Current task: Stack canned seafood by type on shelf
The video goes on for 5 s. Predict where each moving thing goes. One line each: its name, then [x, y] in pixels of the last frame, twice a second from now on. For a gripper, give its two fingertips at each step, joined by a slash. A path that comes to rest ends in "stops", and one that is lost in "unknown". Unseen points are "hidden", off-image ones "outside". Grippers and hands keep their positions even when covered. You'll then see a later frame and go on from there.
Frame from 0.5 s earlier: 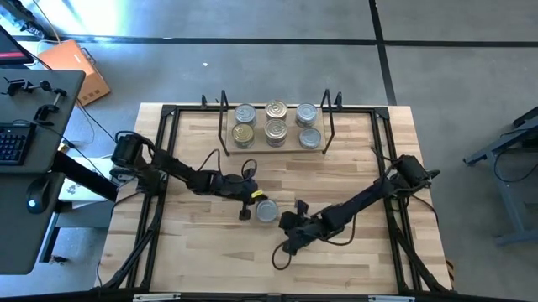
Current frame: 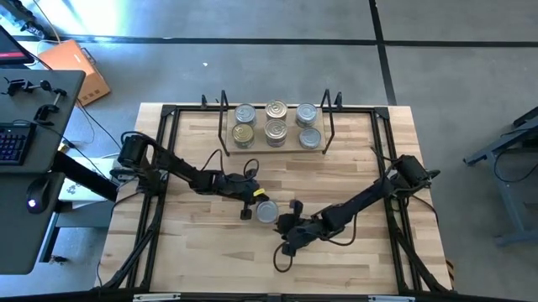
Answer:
silver seafood can: [266, 211] [266, 211] [266, 211] [266, 211] [283, 181] [299, 151] [309, 134] stops
robot's left gripper: [268, 199]/[268, 199] [267, 199]/[267, 199] [266, 199]/[266, 199] [266, 199]/[266, 199] [259, 202]/[259, 202] [256, 208]/[256, 208] [255, 207]/[255, 207] [255, 207]/[255, 207] [254, 210]/[254, 210] [229, 183]/[229, 183] [217, 161]/[217, 161]
robot's right gripper: [274, 229]/[275, 225] [273, 229]/[272, 217] [269, 220]/[269, 208] [263, 216]/[262, 204] [274, 213]/[274, 207] [294, 155]/[296, 149] [304, 141]/[306, 135] [303, 148]/[307, 137] [298, 160]/[303, 147] [327, 178]/[328, 175] [341, 180]/[341, 180]

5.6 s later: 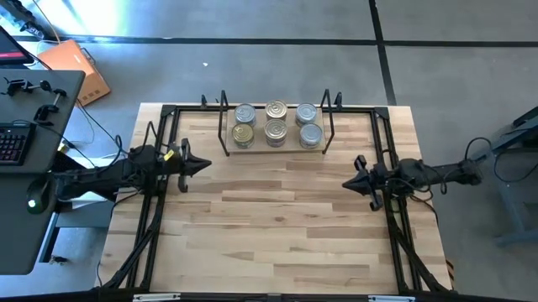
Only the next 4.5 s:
robot's left gripper: [212, 162]/[212, 162] [212, 164]/[212, 164] [213, 165]/[213, 165] [213, 165]/[213, 165] [211, 180]/[211, 180] stops

